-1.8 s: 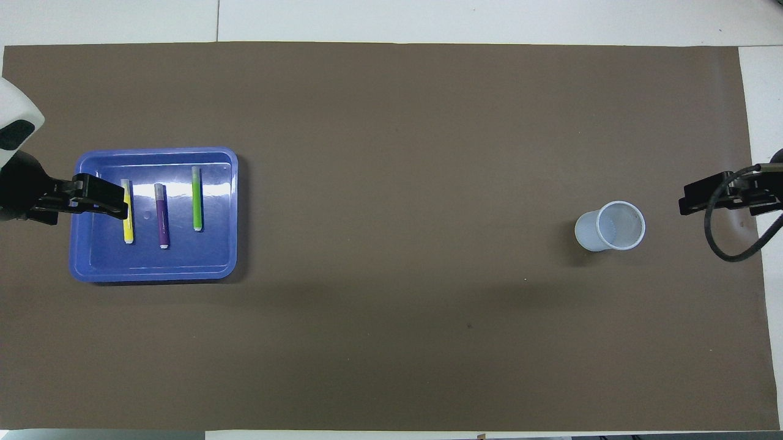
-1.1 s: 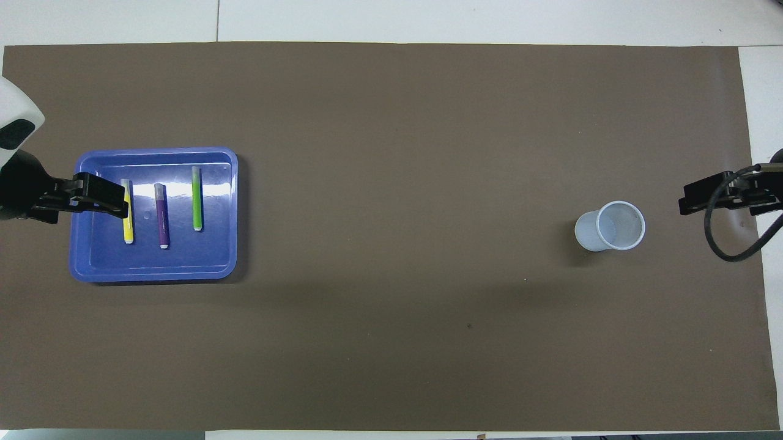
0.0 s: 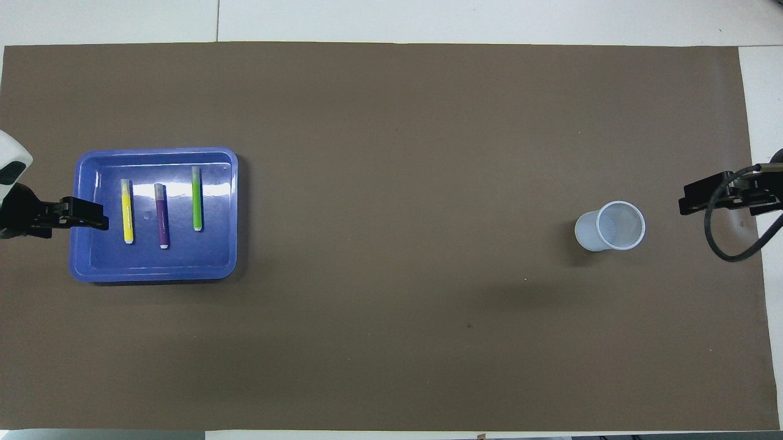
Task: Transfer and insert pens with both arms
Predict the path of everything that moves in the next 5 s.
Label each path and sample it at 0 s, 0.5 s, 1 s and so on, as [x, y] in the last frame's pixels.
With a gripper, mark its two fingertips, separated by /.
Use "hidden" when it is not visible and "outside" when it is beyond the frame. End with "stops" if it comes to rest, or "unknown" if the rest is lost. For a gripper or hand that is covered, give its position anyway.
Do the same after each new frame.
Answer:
yellow pen: [127, 211] [127, 211] [127, 211] [127, 211] [127, 211] [123, 206] [144, 208] [190, 213] [254, 220] [348, 224] [394, 227]
robot's left gripper: [101, 220]/[45, 229] [127, 218]/[82, 224] [142, 213]/[101, 218] [142, 207]/[106, 210] [137, 208]/[115, 210] [127, 204]/[119, 205] [136, 205]/[128, 206] [189, 205]/[182, 212] [289, 218]/[284, 228] [376, 225]/[375, 235] [398, 226]/[400, 236]
robot's right gripper: [753, 207]/[687, 206] [753, 207]/[687, 206] [753, 207]/[687, 206] [753, 207]/[687, 206] [753, 207]/[687, 206] [753, 207]/[687, 206] [752, 207]/[685, 206] [697, 212]/[643, 208] [626, 239]/[586, 231] [578, 245]/[538, 232] [498, 239]/[455, 222]

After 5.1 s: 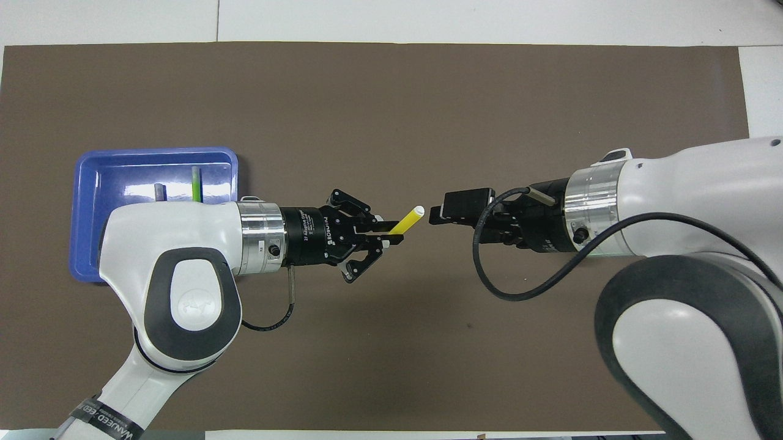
yellow pen: [399, 227] [399, 227] [399, 227] [404, 230] [405, 231] [405, 231] [405, 231] [406, 231] [407, 234] [566, 218] [628, 217]
robot's left gripper: [396, 225]/[399, 235] [396, 224]/[399, 233] [397, 224]/[400, 234] [401, 227]/[404, 237] [401, 227]/[404, 237] [401, 227]/[404, 237] [401, 227]/[404, 237] [402, 225]/[405, 235] [386, 197]/[403, 250] [372, 197]/[386, 254] [333, 186]/[333, 242]
robot's right gripper: [484, 236]/[440, 218] [452, 228]/[411, 213] [437, 213]/[408, 201] [423, 218]/[393, 208] [437, 222]/[405, 216] [435, 218]/[411, 214] [427, 216]/[414, 214] [427, 214]/[418, 212] [455, 223]/[445, 223] [609, 191]/[601, 196] [639, 196]/[632, 202]

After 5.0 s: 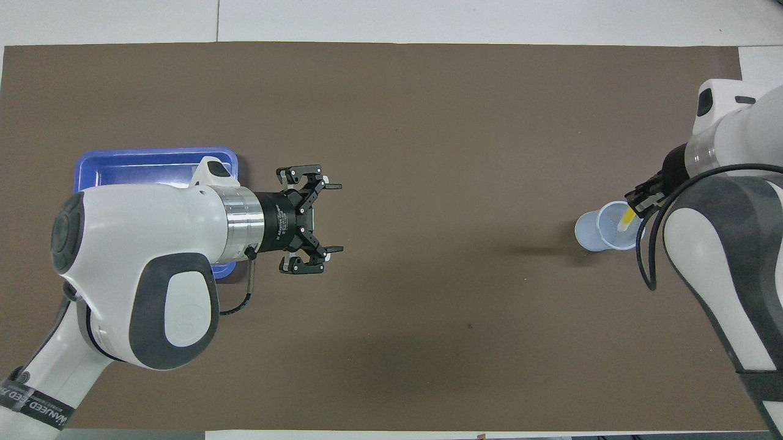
purple pen: hidden [161, 216] [161, 216] [161, 216] [161, 216] [161, 216] [160, 216] [156, 215] [151, 209] [185, 201] [276, 200]
robot's left gripper: [332, 186]/[332, 242] [251, 171]/[235, 221] [177, 187]/[139, 212] [163, 199]/[118, 200] [172, 200]/[129, 194] [172, 205]/[136, 200] [169, 205]/[144, 202] [161, 204]/[153, 203] [153, 198]/[145, 197] [178, 181]/[170, 186] [263, 185]/[259, 194]
robot's right gripper: [639, 197]/[632, 203] [634, 211]/[627, 216] [636, 213]/[624, 222] [639, 197]/[599, 224] [580, 210]/[540, 218] [532, 226]/[493, 216] [518, 227]/[483, 205] [491, 238]/[458, 210] [474, 246]/[442, 214] [456, 253]/[424, 220] [438, 261]/[403, 231]

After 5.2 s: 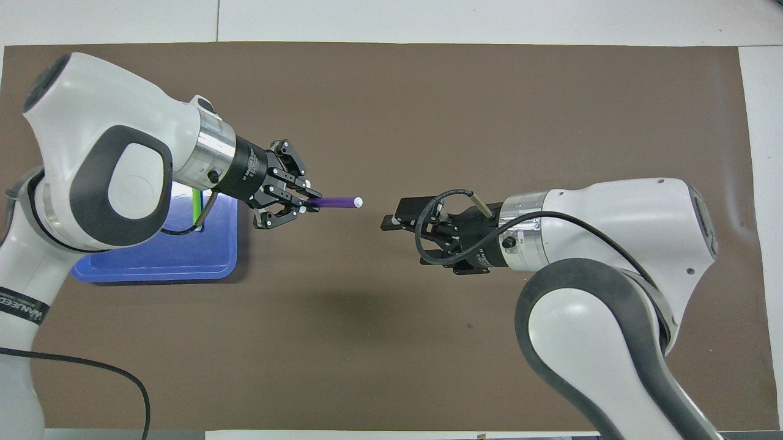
purple pen: [328, 203] [359, 225] [365, 232] [365, 232] [366, 232] [366, 232] [437, 247] [537, 240] [632, 218] [635, 222] [631, 227]
robot's left gripper: [304, 191]/[301, 200] [349, 218]/[348, 228] [357, 227]/[356, 237] [357, 226]/[356, 236] [358, 226]/[357, 236] [359, 225]/[358, 237] [340, 188]/[339, 242] [272, 169]/[261, 221] [207, 175]/[175, 211] [207, 188]/[166, 200] [209, 193]/[170, 199]
robot's right gripper: [425, 258]/[389, 227] [408, 244]/[375, 212] [402, 240]/[377, 215] [394, 235]/[381, 222] [391, 232]/[382, 223] [390, 231]/[384, 224] [432, 245]/[424, 241] [583, 235]/[575, 238] [657, 202]/[650, 210] [643, 208]/[636, 215] [644, 218]/[638, 224]

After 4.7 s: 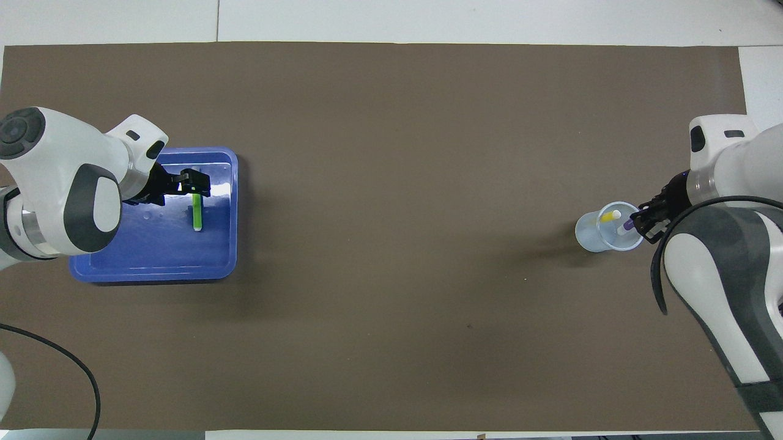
green pen: [197, 199] [197, 199] [197, 199] [196, 198] [192, 197] [185, 196] [212, 195] [279, 200] [327, 210] [341, 217] [355, 225]
robot's left gripper: [205, 190]/[163, 198] [210, 195]/[174, 199] [207, 194]/[182, 197] [206, 195]/[188, 197] [197, 196]/[190, 197] [188, 194]/[181, 195] [196, 187]/[188, 191] [271, 189]/[268, 199] [345, 213]/[344, 222] [353, 223]/[353, 232] [356, 222]/[356, 231]
robot's right gripper: [644, 212]/[638, 219] [642, 216]/[635, 222] [629, 213]/[622, 219] [623, 219]/[613, 228] [641, 203]/[607, 236] [565, 209]/[528, 237] [506, 240]/[464, 240] [466, 256]/[428, 230] [419, 251]/[383, 216] [404, 244]/[372, 214] [381, 243]/[360, 225]

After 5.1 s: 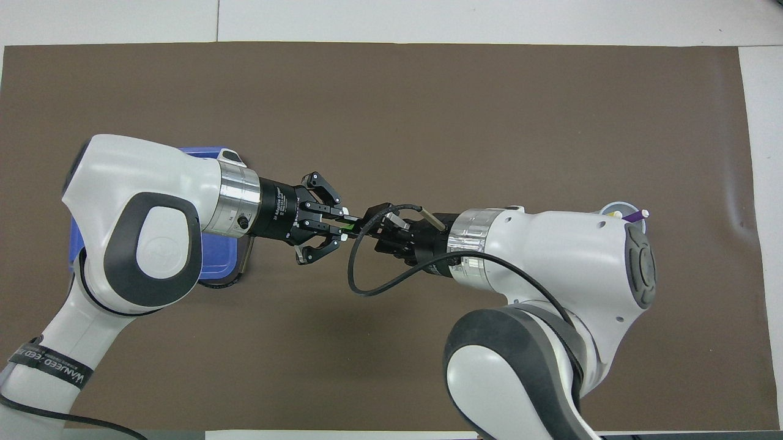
green pen: [357, 226] [357, 226] [357, 226] [357, 226] [357, 226] [357, 226] [403, 231] [475, 238] [546, 244] [621, 231] hidden
robot's left gripper: [357, 221]/[356, 231] [357, 221]/[357, 231] [357, 221]/[356, 231] [357, 221]/[356, 231] [356, 221]/[356, 230] [356, 220]/[356, 230] [356, 220]/[356, 231] [344, 185]/[345, 241] [328, 174]/[326, 231] [299, 171]/[283, 225] [207, 183]/[162, 218]
robot's right gripper: [380, 244]/[359, 227] [382, 240]/[363, 223] [384, 231]/[366, 216] [381, 228]/[370, 217] [385, 224]/[374, 214] [382, 223]/[375, 217] [384, 224]/[377, 218] [439, 235]/[431, 232] [601, 217]/[593, 222] [623, 195]/[618, 204] [616, 208]/[612, 218]

